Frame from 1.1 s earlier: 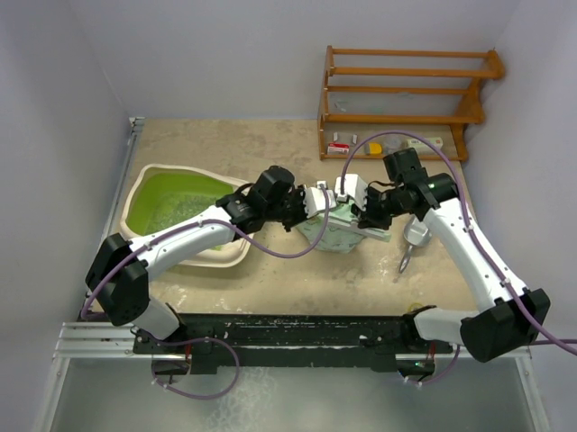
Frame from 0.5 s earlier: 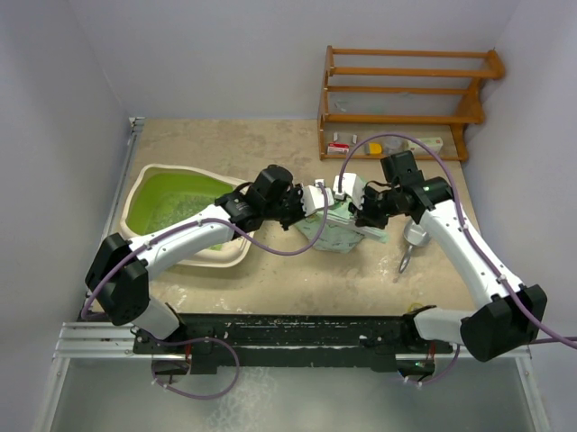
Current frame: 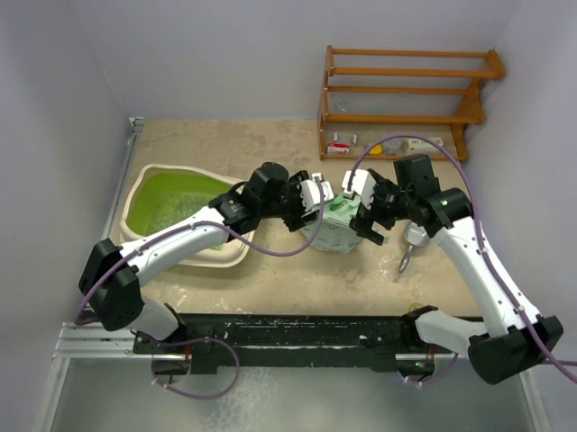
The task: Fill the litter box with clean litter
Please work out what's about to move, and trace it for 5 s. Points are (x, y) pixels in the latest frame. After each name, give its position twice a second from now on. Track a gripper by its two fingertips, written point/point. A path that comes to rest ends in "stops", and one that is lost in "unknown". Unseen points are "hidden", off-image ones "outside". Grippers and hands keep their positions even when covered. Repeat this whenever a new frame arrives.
robot's left gripper: (308, 195)/(315, 218) (275, 156)/(298, 178) (160, 133)/(191, 129) (168, 157)/(197, 154) (171, 164)/(199, 162) (173, 170)/(201, 169) (178, 170)/(205, 170) stops
robot's right gripper: (357, 232)/(367, 199) (395, 196)/(428, 172) (441, 176)/(473, 178) (434, 174)/(469, 174) (429, 177)/(463, 177) (423, 191)/(456, 190) (421, 192)/(453, 190) (419, 193)/(451, 189) (418, 193)/(449, 188) (417, 194)/(448, 189) (414, 197)/(445, 190)

